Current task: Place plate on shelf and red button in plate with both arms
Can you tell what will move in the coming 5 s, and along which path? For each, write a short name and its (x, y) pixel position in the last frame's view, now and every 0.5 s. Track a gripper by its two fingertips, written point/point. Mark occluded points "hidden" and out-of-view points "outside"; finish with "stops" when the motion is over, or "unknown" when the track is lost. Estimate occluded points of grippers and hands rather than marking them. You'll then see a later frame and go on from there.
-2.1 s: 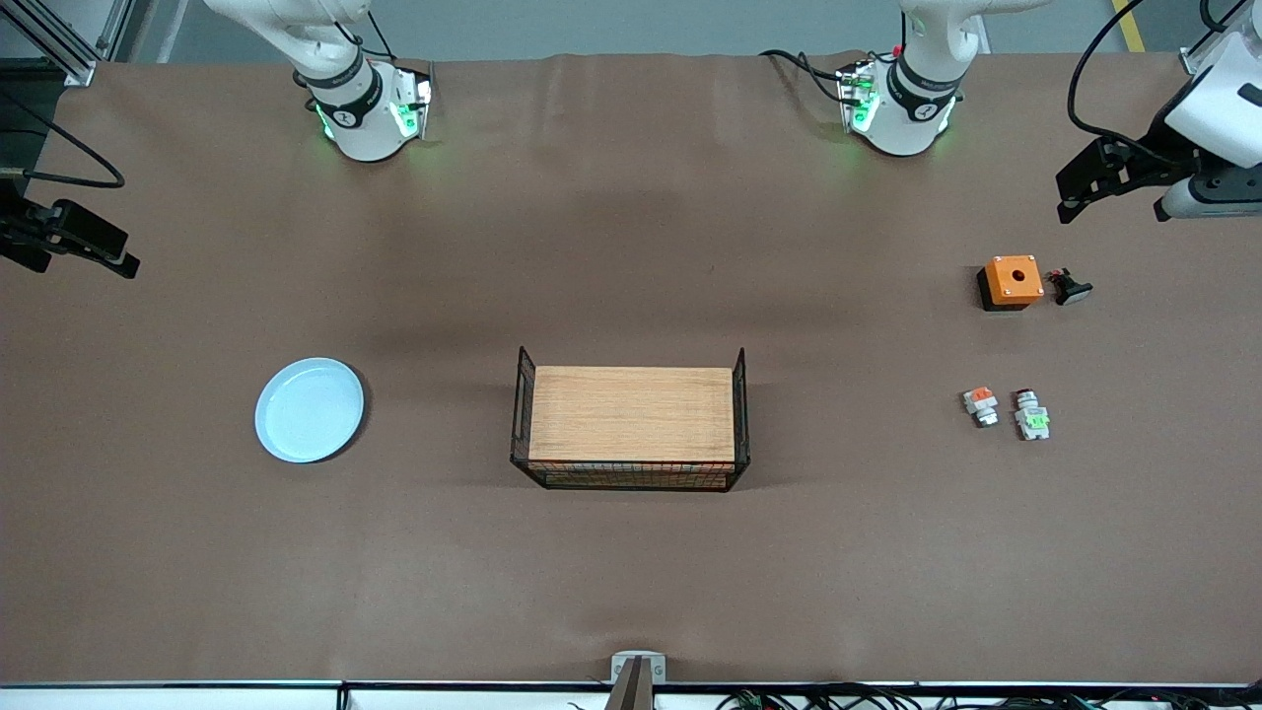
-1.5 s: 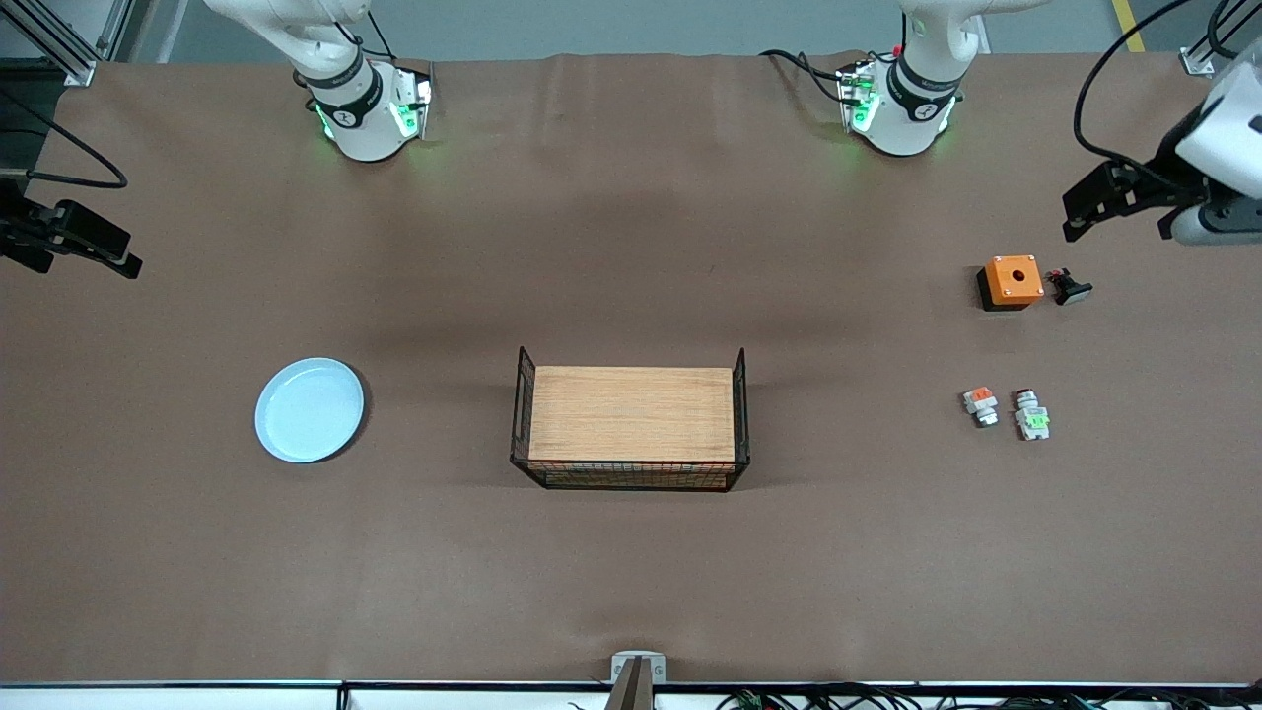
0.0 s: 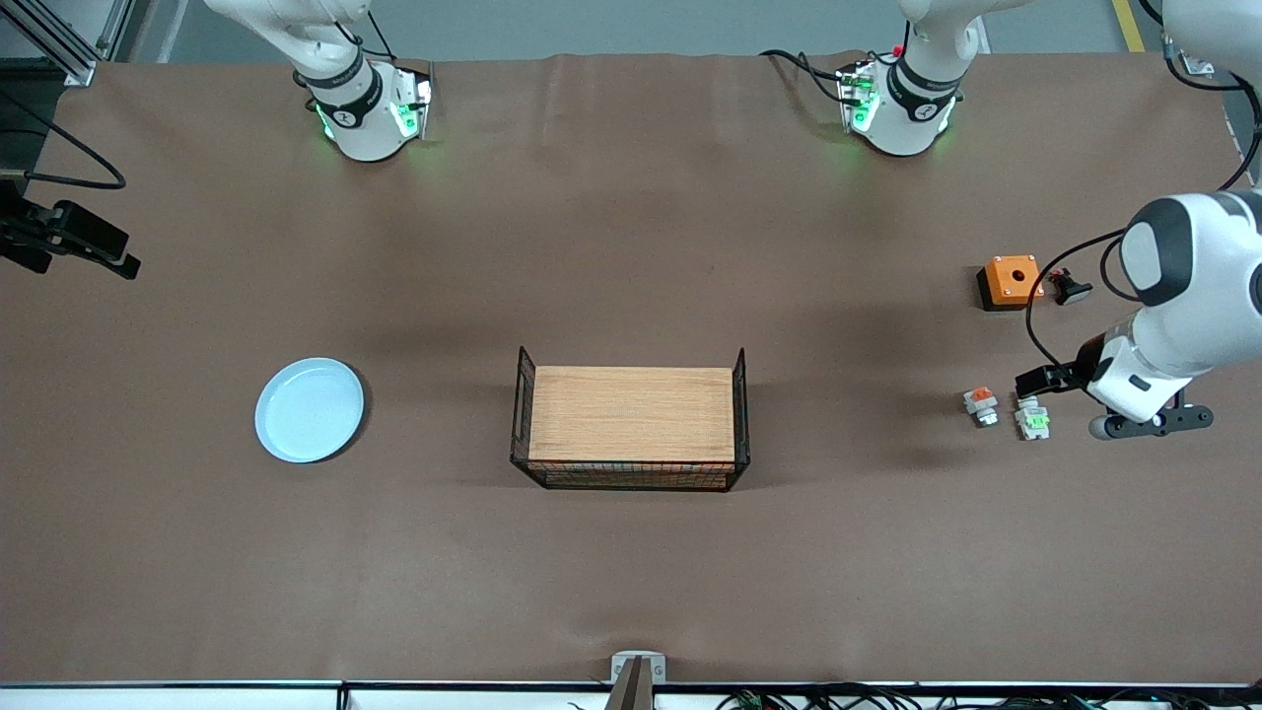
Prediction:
white and green push button: (1031, 414) (1031, 414) (1031, 414) (1031, 414) (1037, 413) (1046, 405) (1036, 385) (1025, 364) (1014, 357) (1003, 357) (991, 357)
robot's left gripper: (1022, 393)/(1081, 386) (1018, 417)/(1068, 409) (1031, 419)/(1077, 415) (1019, 422)/(1061, 418) (1025, 424)/(1047, 423) (1042, 411)/(1067, 412) (1033, 372)/(1060, 374) (1018, 365)/(1046, 365) (996, 366)/(1023, 364) (985, 367)/(1013, 365) (977, 367)/(1004, 364)
robot's right gripper: (57, 261)/(139, 267) (58, 261)/(139, 267) (58, 262)/(140, 267) (60, 262)/(141, 268) (79, 273)/(159, 277) (94, 284)/(171, 289) (143, 344)/(209, 351) (176, 369)/(236, 375) (199, 383)/(255, 390) (211, 393)/(263, 399) (229, 388)/(278, 394)

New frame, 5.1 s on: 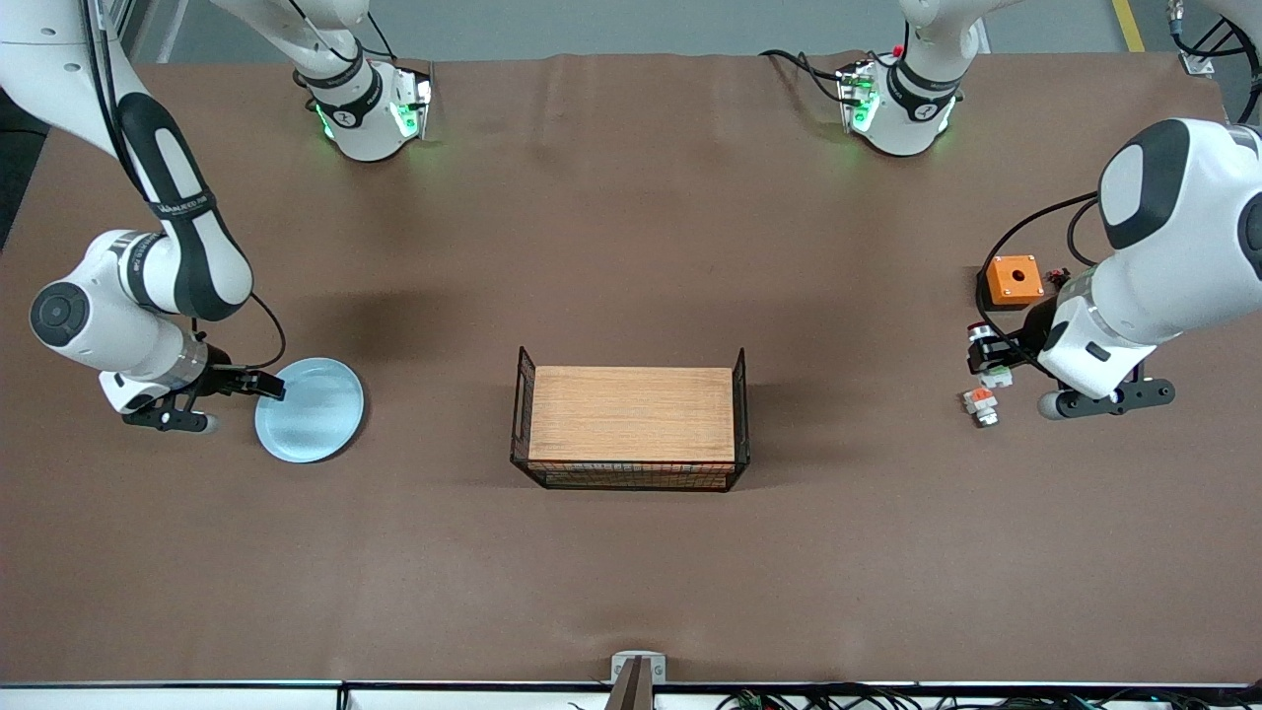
light blue plate: (310, 410) (310, 410) (310, 410) (312, 409) (313, 408) (310, 400) (304, 381) (302, 330) (360, 259) (465, 216) (577, 230)
white and green push button: (990, 357) (974, 355) (954, 357) (942, 360) (940, 362) (941, 364) (946, 365) (953, 363) stops
robot's left gripper: (974, 367)/(1002, 363) (959, 365)/(987, 362) (942, 366)/(970, 363) (926, 367)/(953, 365) (926, 368)/(953, 366) (926, 373)/(953, 371) (932, 374)/(959, 372) stops
robot's right gripper: (231, 387)/(280, 393) (238, 393)/(283, 398) (252, 393)/(281, 397) (262, 394)/(278, 396) (269, 399)/(271, 399) (265, 396)/(266, 396) (245, 371)/(247, 371) (240, 318)/(242, 318) (297, 222)/(299, 223) (433, 152)/(434, 153) (571, 157)/(571, 159)

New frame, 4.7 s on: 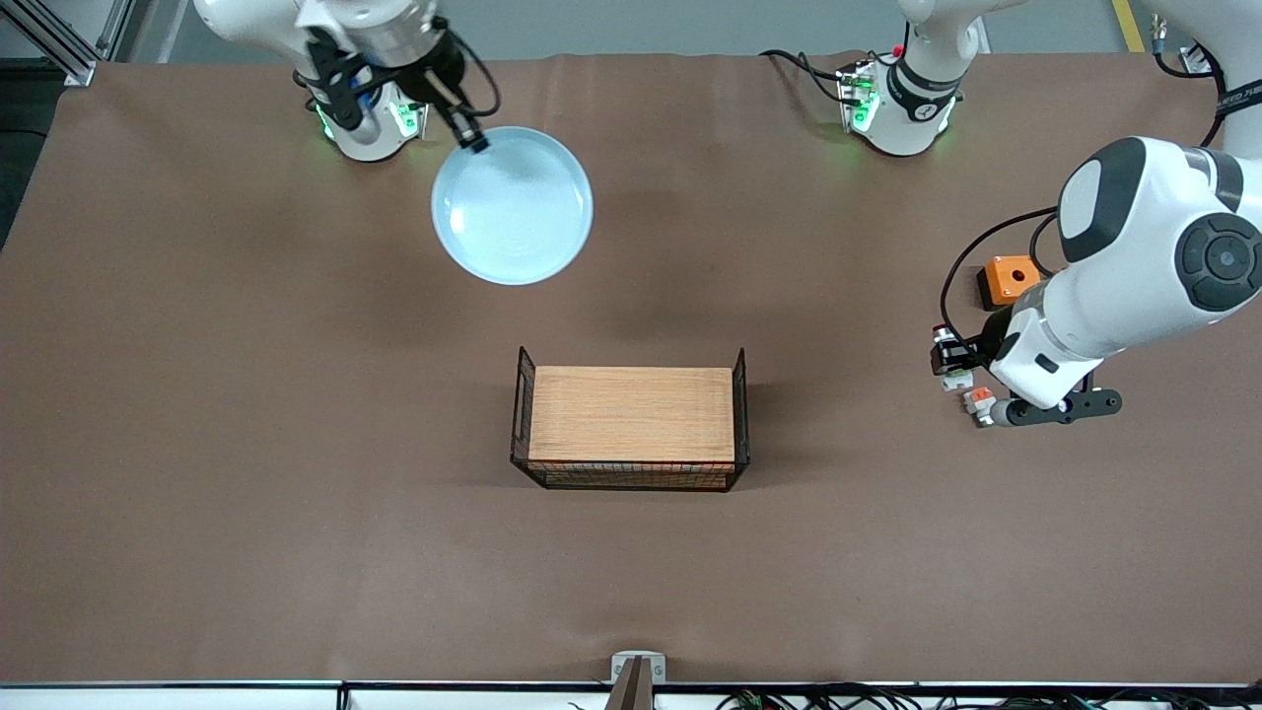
light blue plate: (513, 205) (605, 245) (631, 300) (632, 343) (634, 376) (635, 398) stops
white and green push button: (950, 359) (959, 361) (964, 365) (971, 368) (966, 363) (953, 352) (935, 340) (901, 330) (843, 316) (786, 303) (729, 303)
robot's left gripper: (937, 368)/(964, 365) (945, 370)/(973, 366) (949, 374)/(978, 371) (960, 379)/(988, 375) (958, 372)/(987, 368) (938, 361)/(967, 358) (919, 349)/(948, 346) (888, 340)/(918, 336) (834, 324)/(863, 317) (772, 314)/(800, 305) (722, 303)/(749, 293)
robot's right gripper: (487, 143)/(487, 144) (604, 177)/(604, 179) (630, 236)/(630, 238) (627, 283)/(627, 285) (635, 319)/(635, 321) (629, 336)/(630, 345) (617, 301)/(622, 351) (530, 208)/(559, 267) (333, 173)/(389, 220) (196, 196)/(262, 219) (119, 230)/(187, 241)

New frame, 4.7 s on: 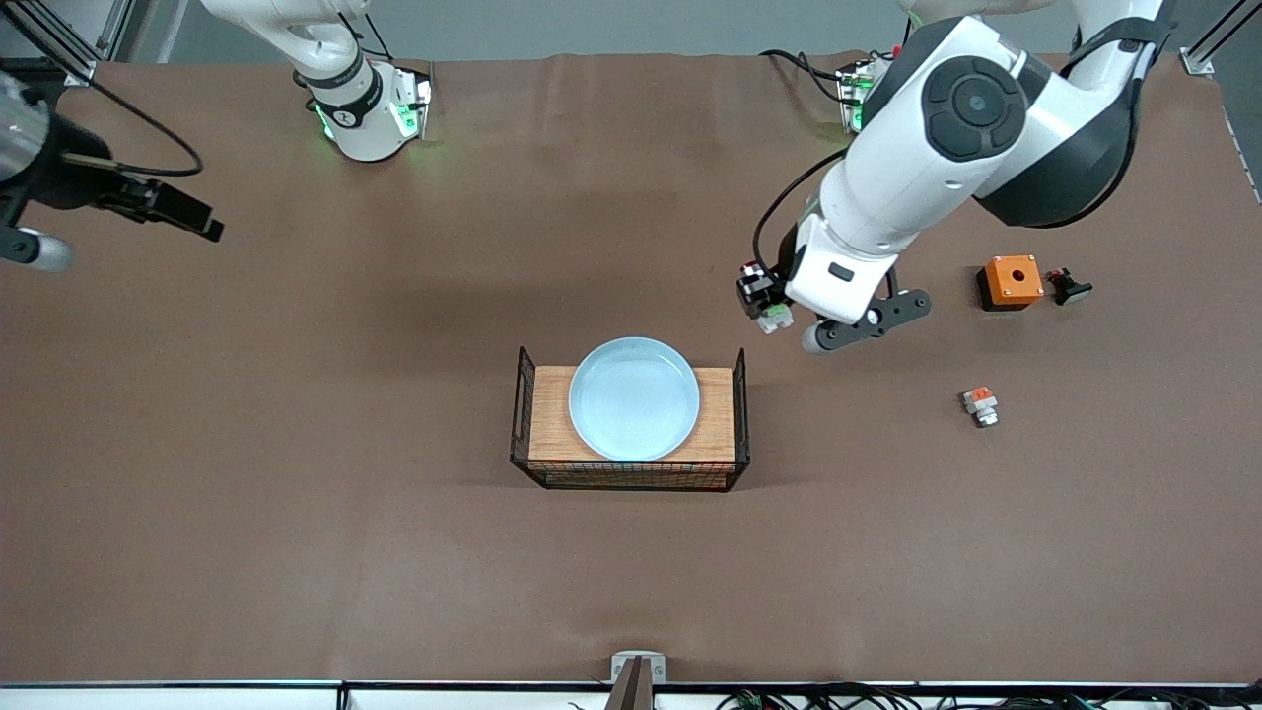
white and green push button: (765, 298) (709, 305) (660, 321) (651, 372) (651, 391) stops
robot's left gripper: (752, 310)/(780, 301) (700, 304)/(726, 293) (651, 333)/(674, 320) (646, 383)/(668, 370) (640, 403)/(671, 384) (692, 403)/(745, 368) (892, 344)/(962, 316) (1057, 296)/(1140, 283) (1058, 270)/(1145, 260) (1067, 236)/(1154, 228) (1075, 236)/(1163, 228)
robot's right gripper: (156, 212)/(223, 229) (103, 240)/(173, 251) (61, 240)/(137, 252) stops

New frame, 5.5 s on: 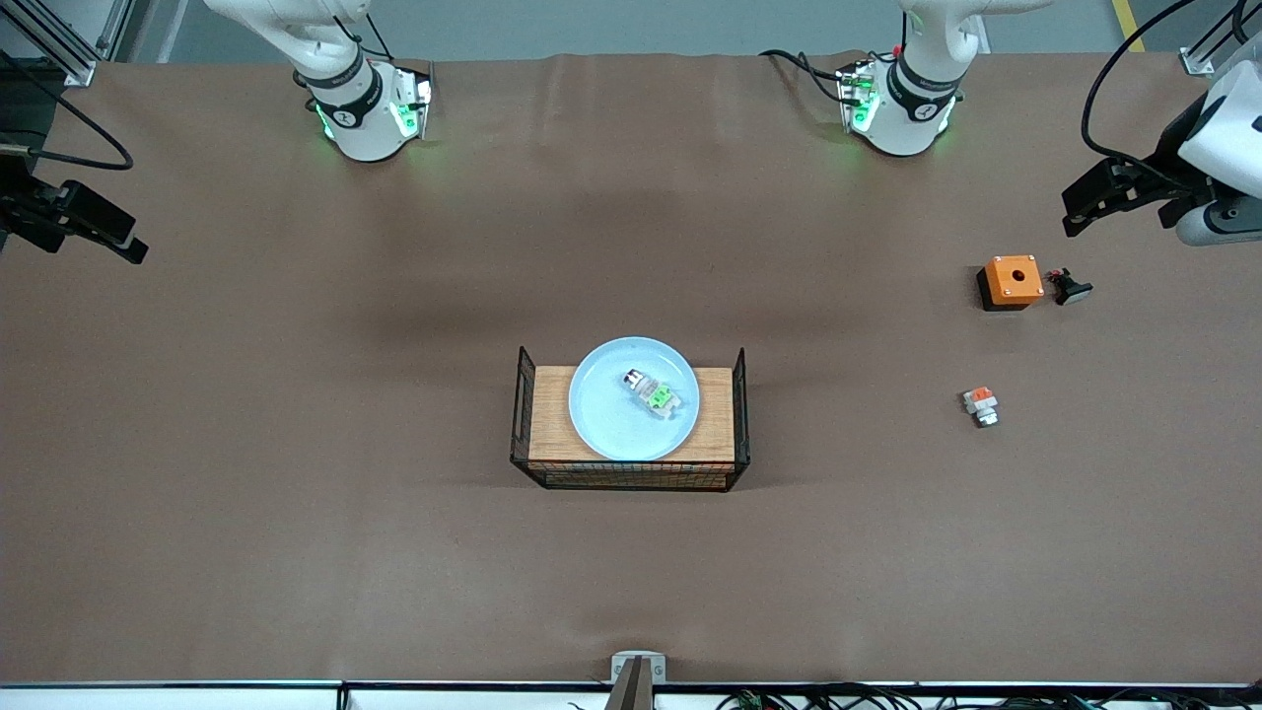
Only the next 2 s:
robot's left gripper: (1069, 230)/(1156, 222) (1078, 230)/(1164, 221) (1084, 230)/(1171, 220) (1096, 230)/(1183, 218) (1106, 230)/(1193, 217)

